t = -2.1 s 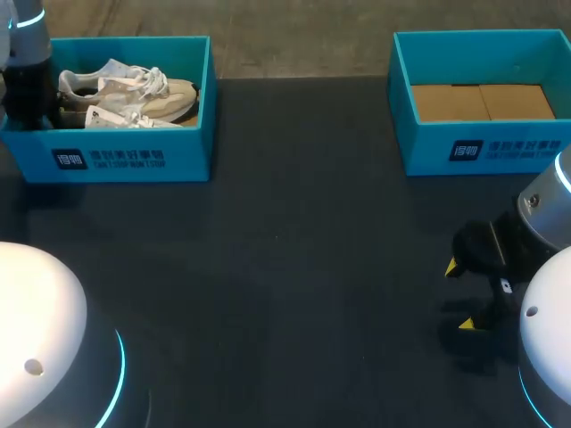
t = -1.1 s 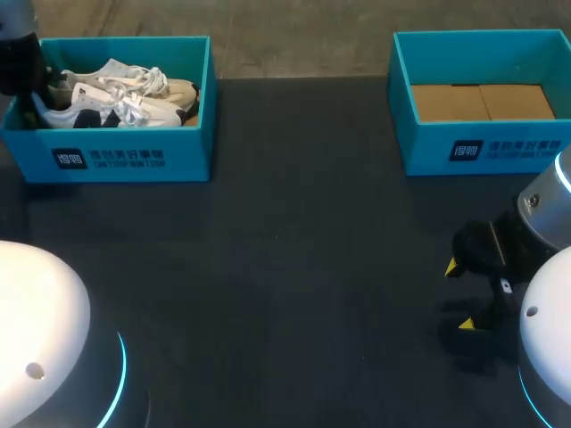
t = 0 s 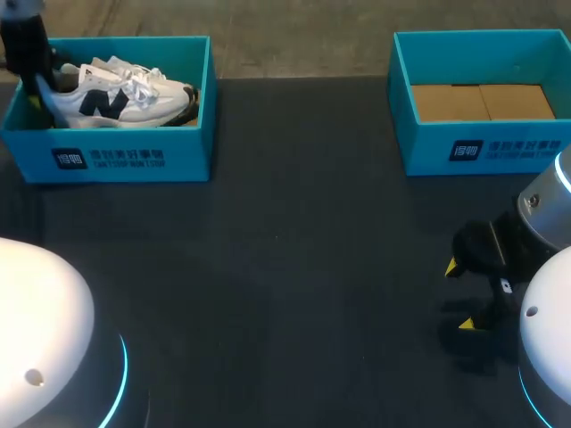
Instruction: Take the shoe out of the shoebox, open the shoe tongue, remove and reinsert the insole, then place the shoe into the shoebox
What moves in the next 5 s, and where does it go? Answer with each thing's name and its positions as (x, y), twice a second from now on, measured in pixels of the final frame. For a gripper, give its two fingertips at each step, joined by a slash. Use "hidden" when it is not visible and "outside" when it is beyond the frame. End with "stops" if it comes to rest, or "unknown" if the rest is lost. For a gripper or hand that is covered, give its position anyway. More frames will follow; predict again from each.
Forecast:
white sneaker with black logo: (116, 100) (110, 87) (105, 76) (100, 68) (95, 62) (107, 89) (133, 138) (154, 172) (175, 212) (201, 248) (228, 285)
robot's left gripper: (50, 105)/(42, 106) (46, 92)/(38, 93) (36, 78)/(28, 79) (28, 66)/(20, 67) (16, 60)/(7, 60) (26, 87)/(17, 88) (49, 139)/(39, 140) (62, 160)/(52, 160) (92, 196)/(82, 195) (123, 248)/(113, 248) (141, 276)/(132, 276)

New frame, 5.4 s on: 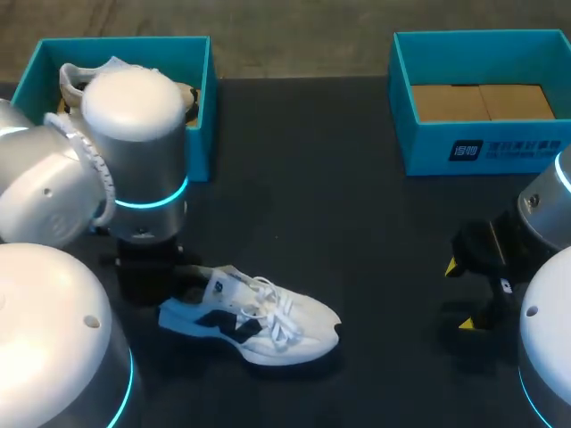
white sneaker with black logo: (249, 314) (265, 314) (282, 315) (291, 315) stops
robot's left gripper: (158, 295)/(148, 295) (186, 293)/(177, 293) (205, 291)/(196, 291) (209, 293)/(201, 292) (210, 295)/(200, 294) (232, 290)/(186, 288) (229, 268)/(175, 273) (206, 240)/(149, 254) (173, 214)/(116, 237) (147, 208)/(96, 238) (144, 211)/(95, 243)

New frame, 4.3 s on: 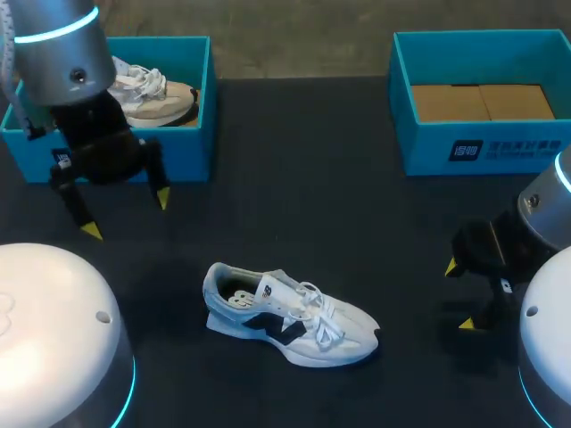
robot's left gripper: (156, 208)/(101, 235) (146, 208)/(94, 238) (134, 244)/(92, 281) (124, 246)/(94, 290) (128, 254)/(103, 300) (138, 272)/(111, 317) (127, 282)/(104, 327) (125, 283)/(99, 326) (138, 271)/(119, 312) (150, 265)/(133, 305) (174, 261)/(156, 300)

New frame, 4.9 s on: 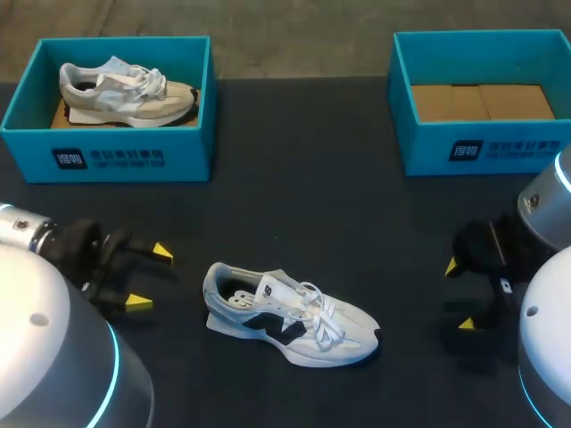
white sneaker with black logo: (290, 317) (290, 317) (290, 317) (290, 317) (290, 317) (290, 317) (290, 315) (286, 312) (280, 310) stops
robot's left gripper: (169, 263)/(151, 302) (189, 260)/(170, 298) (206, 262)/(186, 299) (223, 268)/(201, 304) (233, 275)/(211, 312) (240, 279)/(218, 316) (241, 282)/(220, 317) (233, 284)/(217, 315) (224, 282)/(212, 314) (229, 281)/(212, 320) (233, 285)/(215, 324)

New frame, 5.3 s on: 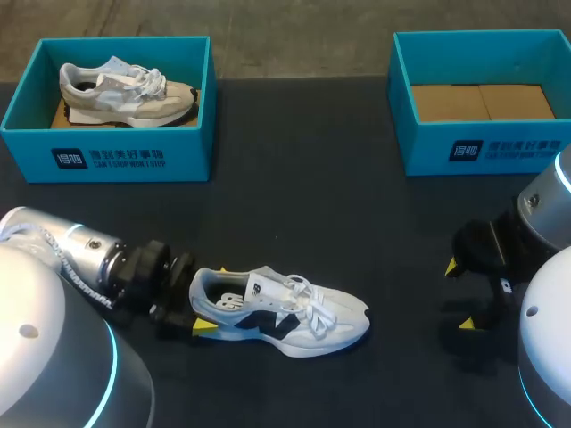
robot's left gripper: (235, 288)/(217, 327) (239, 291)/(223, 329) (238, 289)/(227, 325) (237, 286)/(228, 322) stops
robot's right gripper: (465, 326)/(452, 279) (465, 326)/(452, 279) (465, 326)/(452, 279) (465, 326)/(452, 279) (465, 326)/(452, 279) (465, 324)/(452, 277) (447, 298)/(420, 250) (426, 286)/(409, 239) (389, 279)/(392, 235) (373, 261)/(391, 223) (324, 268)/(366, 244)

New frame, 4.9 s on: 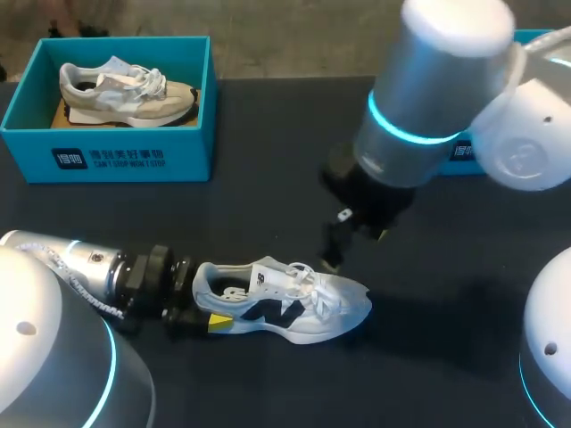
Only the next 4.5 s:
robot's right gripper: (332, 268)/(370, 240) (310, 261)/(362, 253) (279, 268)/(334, 265) (257, 267)/(310, 260) (236, 284)/(289, 274) (244, 291)/(292, 274) (263, 292)/(307, 272) (272, 289)/(305, 274) (292, 285)/(300, 283) (322, 284)/(323, 283)

